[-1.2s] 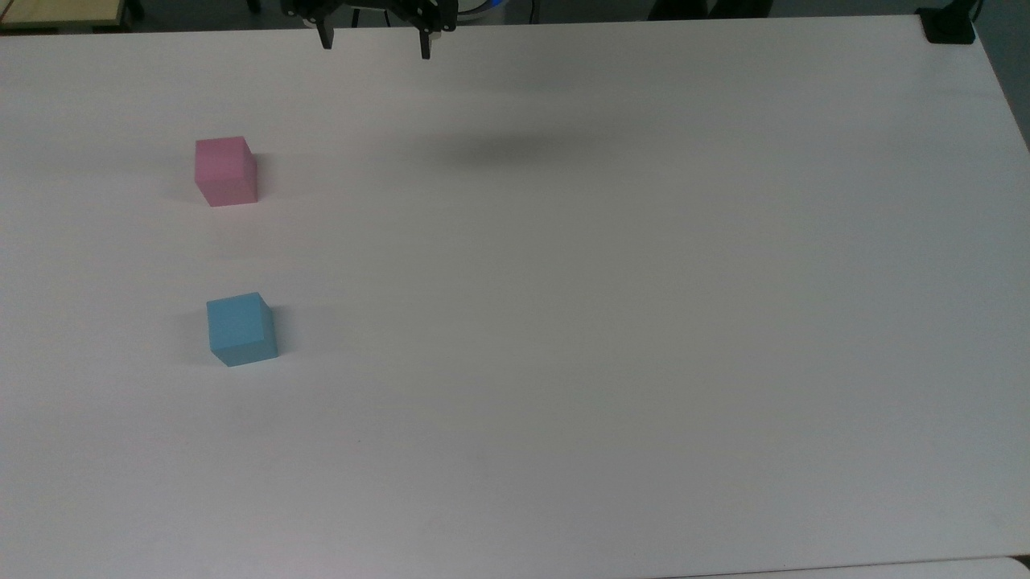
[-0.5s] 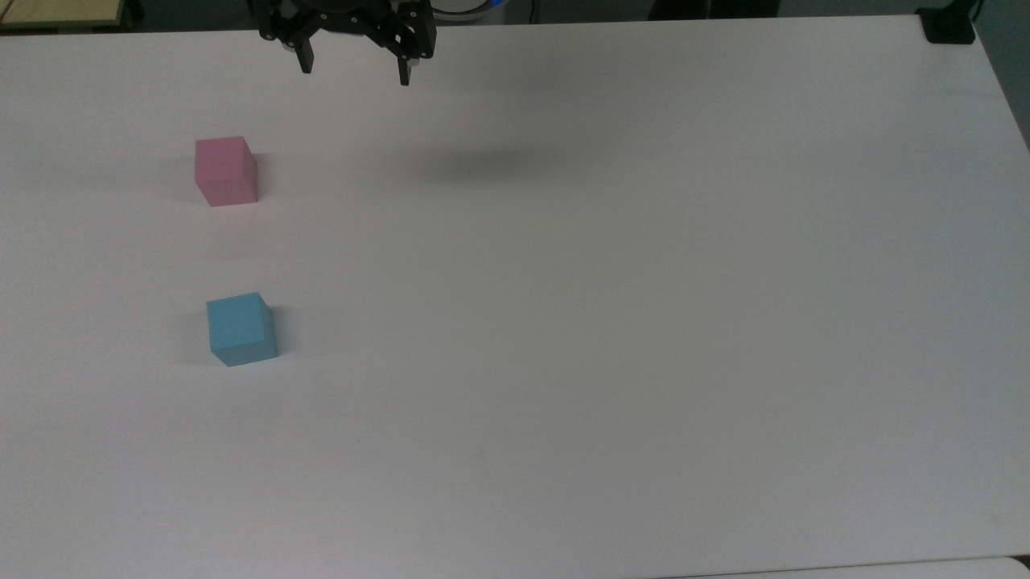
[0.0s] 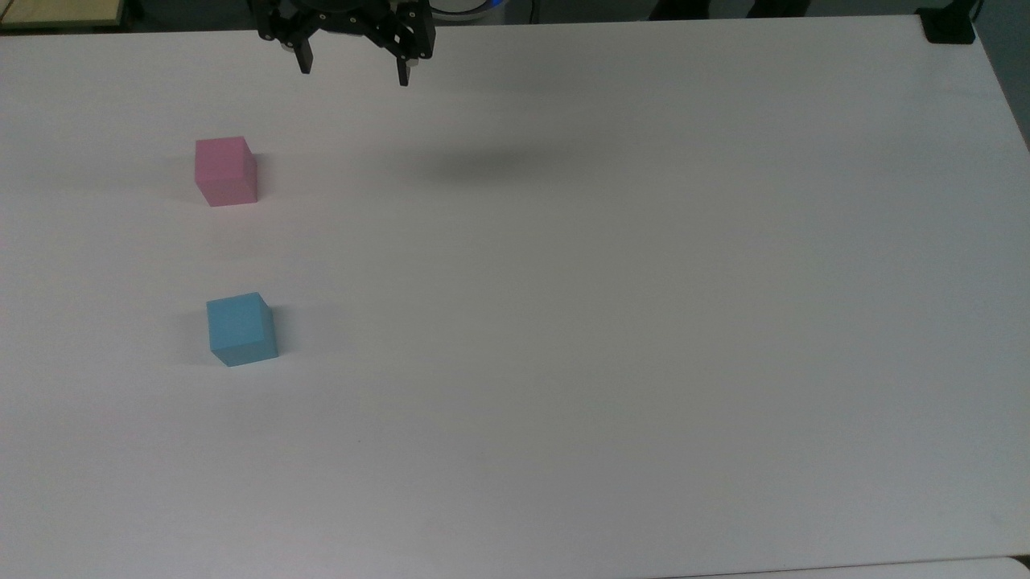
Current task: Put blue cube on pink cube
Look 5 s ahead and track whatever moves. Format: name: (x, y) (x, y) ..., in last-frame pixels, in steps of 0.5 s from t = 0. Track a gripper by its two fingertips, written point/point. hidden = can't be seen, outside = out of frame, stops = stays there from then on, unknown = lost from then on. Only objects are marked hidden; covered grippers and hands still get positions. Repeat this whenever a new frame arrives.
blue cube: (241, 330) (241, 330) (241, 330) (241, 330) (241, 330) (241, 330) (241, 330) (241, 330) (241, 330) (232, 330) (216, 315)
gripper: (311, 67)/(399, 79) (310, 67)/(399, 79) (295, 64)/(384, 78) (294, 64)/(383, 77) (297, 64)/(386, 77) (288, 82)/(380, 95) (219, 191)/(308, 204) (180, 257)/(265, 264) (193, 303)/(270, 306) (202, 326)/(272, 329) (191, 322)/(241, 326)

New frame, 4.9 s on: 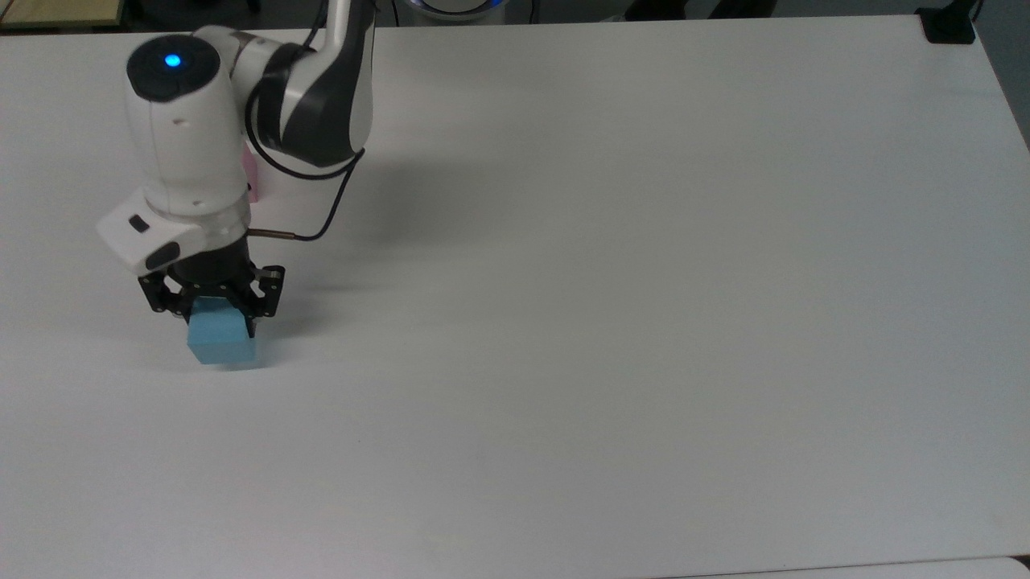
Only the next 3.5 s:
blue cube: (221, 330) (181, 210) (234, 141) (204, 128) (205, 140) stops
gripper: (196, 328)/(246, 331) (156, 213)/(210, 218) (214, 143)/(262, 141) (182, 129)/(228, 128) (178, 141)/(232, 140) (163, 136)/(235, 136) (182, 45)/(268, 48) (303, 26)/(395, 24)

